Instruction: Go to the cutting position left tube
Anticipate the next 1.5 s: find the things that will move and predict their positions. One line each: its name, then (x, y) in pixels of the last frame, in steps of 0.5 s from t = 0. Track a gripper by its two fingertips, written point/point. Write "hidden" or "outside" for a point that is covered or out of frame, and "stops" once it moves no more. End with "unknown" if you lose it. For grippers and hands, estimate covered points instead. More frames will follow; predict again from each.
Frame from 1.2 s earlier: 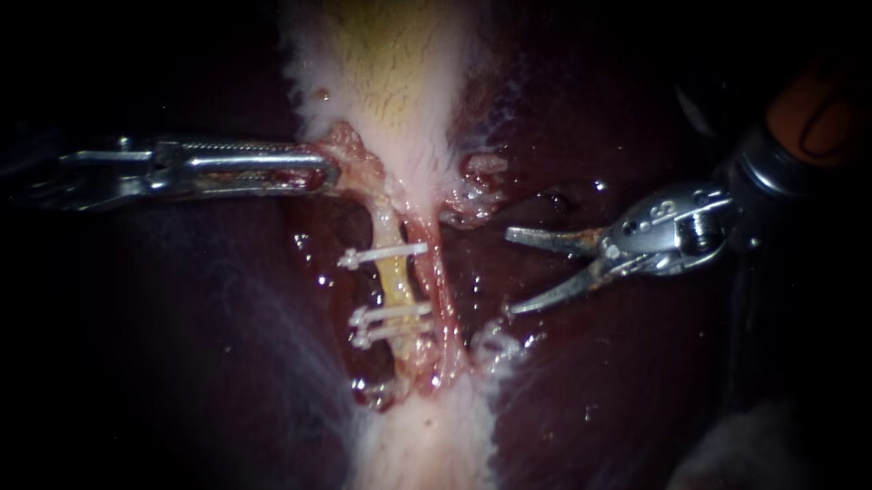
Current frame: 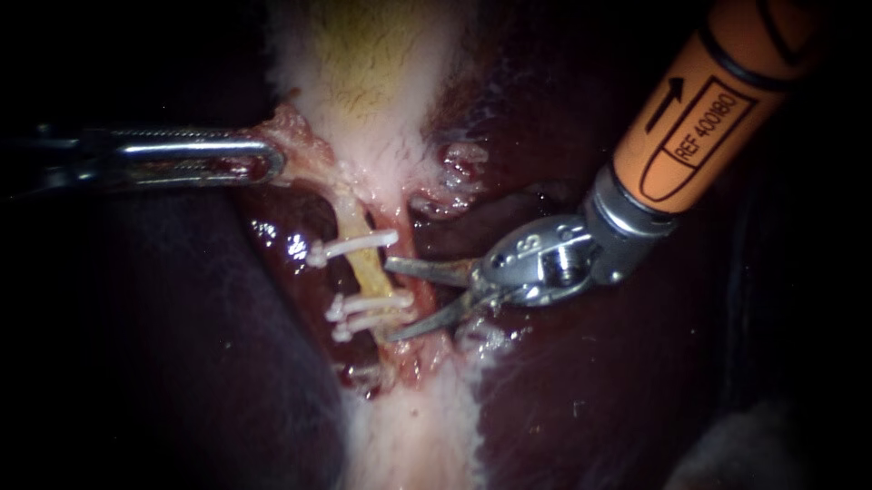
right gripper: (387, 264)/(387, 338) (377, 247)/(370, 318) (354, 239)/(330, 302) (326, 255)/(293, 314)

